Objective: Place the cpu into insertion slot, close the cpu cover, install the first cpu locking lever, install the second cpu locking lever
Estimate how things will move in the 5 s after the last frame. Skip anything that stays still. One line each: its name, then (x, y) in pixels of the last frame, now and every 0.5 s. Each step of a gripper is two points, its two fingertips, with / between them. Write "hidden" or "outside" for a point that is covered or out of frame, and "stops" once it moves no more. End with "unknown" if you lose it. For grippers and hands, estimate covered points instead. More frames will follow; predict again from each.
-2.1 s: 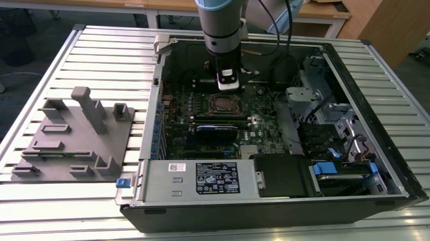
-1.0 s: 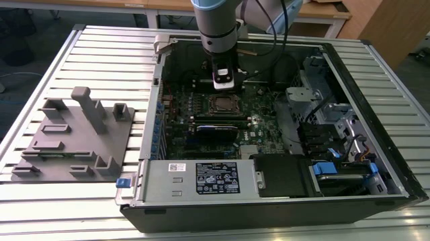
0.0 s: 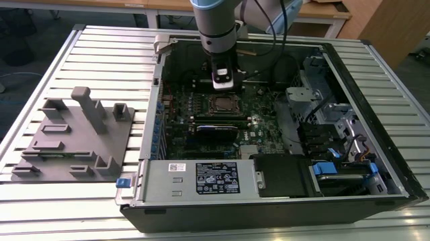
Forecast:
gripper: (227, 96)/(227, 96) (226, 95)/(226, 95) (226, 95)/(226, 95) (226, 95)/(226, 95) (226, 94)/(226, 94) (226, 92)/(226, 92) (227, 91)/(227, 91) (226, 89)/(226, 89) (227, 87)/(226, 87) stops

